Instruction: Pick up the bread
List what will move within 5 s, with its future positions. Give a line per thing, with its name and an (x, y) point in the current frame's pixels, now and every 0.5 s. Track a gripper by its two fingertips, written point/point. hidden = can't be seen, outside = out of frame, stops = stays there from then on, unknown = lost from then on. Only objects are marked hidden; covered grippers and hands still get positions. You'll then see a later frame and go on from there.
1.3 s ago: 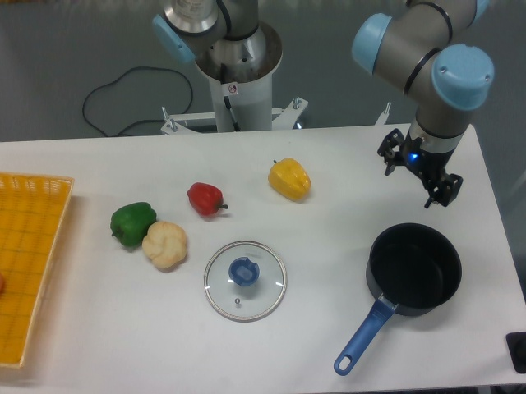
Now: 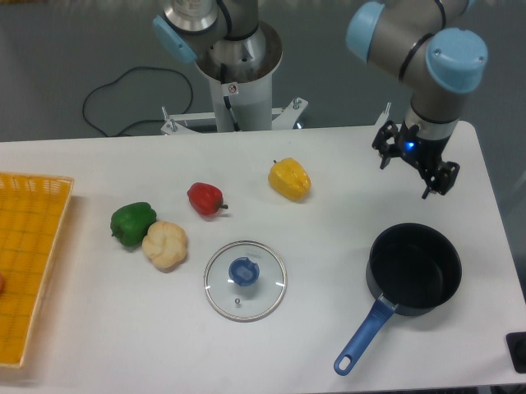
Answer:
beige bread roll: (165, 245) (165, 245) (165, 245) (165, 245) (165, 245) (165, 245) (165, 245) (169, 249) (172, 252) (179, 256) (226, 248)
green bell pepper: (132, 224) (132, 224) (132, 224) (132, 224) (132, 224) (132, 224) (132, 224) (111, 195) (95, 183) stops
gripper: (429, 195)/(390, 168) (400, 178)/(359, 157) (337, 206)/(293, 190) (246, 244)/(204, 230) (203, 252)/(165, 239) (189, 257)/(153, 244) (190, 257)/(155, 244) (179, 256)/(170, 252) (176, 255)/(176, 255) (183, 256)/(183, 256) (229, 245)/(229, 245)

